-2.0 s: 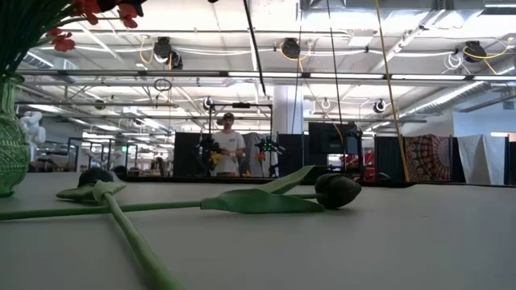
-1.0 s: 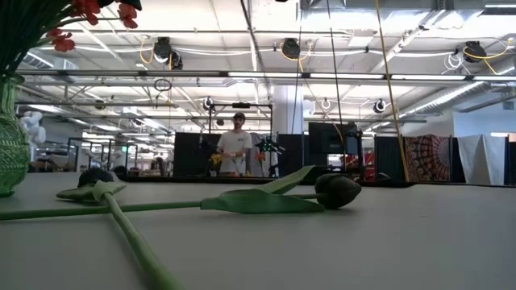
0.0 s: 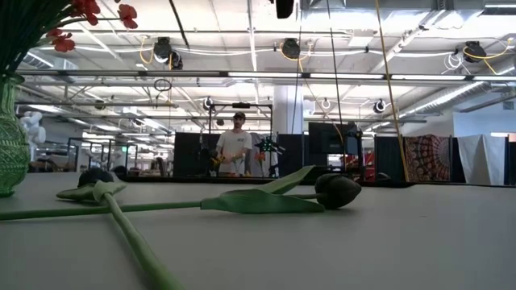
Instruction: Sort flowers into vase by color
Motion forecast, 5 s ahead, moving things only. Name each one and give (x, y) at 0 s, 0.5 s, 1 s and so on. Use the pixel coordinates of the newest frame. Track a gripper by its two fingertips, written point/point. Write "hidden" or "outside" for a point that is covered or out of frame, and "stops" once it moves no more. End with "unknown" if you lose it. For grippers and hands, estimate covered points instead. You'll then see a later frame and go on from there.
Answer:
robot's right gripper: outside outside outside outside outside/(216, 7) (209, 0)/(214, 11) stops

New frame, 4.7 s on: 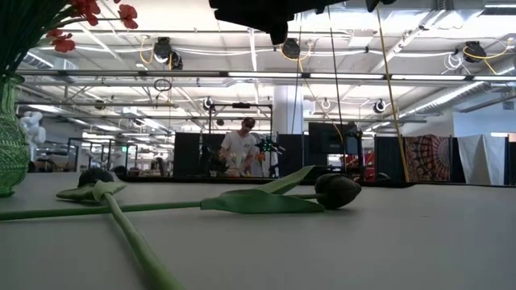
robot's right gripper: (210, 5)/(215, 16) outside outside outside outside stops

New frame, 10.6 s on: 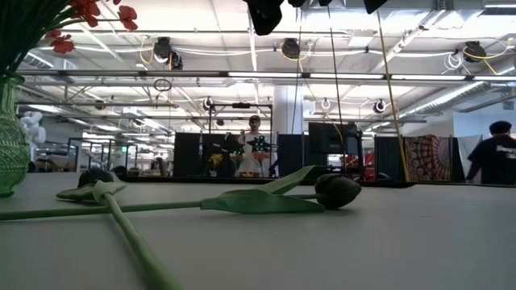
robot's right gripper: outside outside outside outside/(257, 10) (288, 86)/(273, 92) (294, 164)/(278, 163) (290, 199)/(277, 194) (287, 198)/(276, 194) (292, 201)/(281, 197) (290, 201)/(286, 200) (291, 202)/(291, 202)

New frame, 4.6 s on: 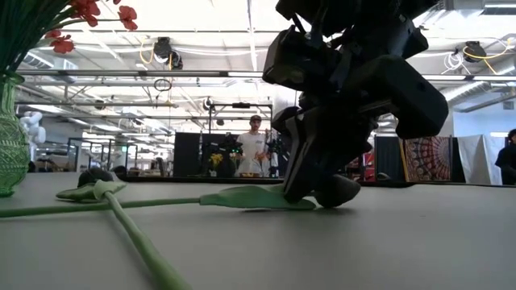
dark tulip with green stem: (239, 197) (247, 201) (269, 163) (305, 139) (342, 135) (343, 123) (270, 30) hidden hidden hidden hidden
dark tulip with green stem: (115, 205) (115, 206) (141, 179) (173, 172) (195, 187) stops
robot's right gripper: (289, 201)/(287, 200) (295, 204)/(295, 204) (299, 164)/(299, 164) (351, 130)/(351, 130) (392, 128)/(392, 128) (362, 119)/(362, 119) (303, 35)/(303, 35) outside stops

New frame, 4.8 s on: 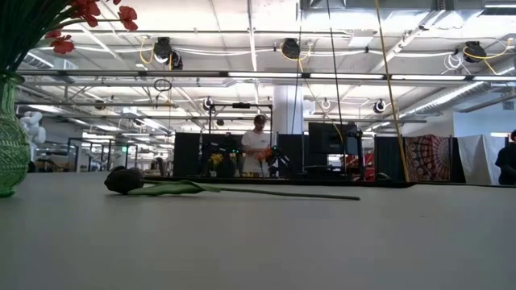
robot's left gripper: outside outside outside outside outside outside (233, 12)/(217, 14) outside stops

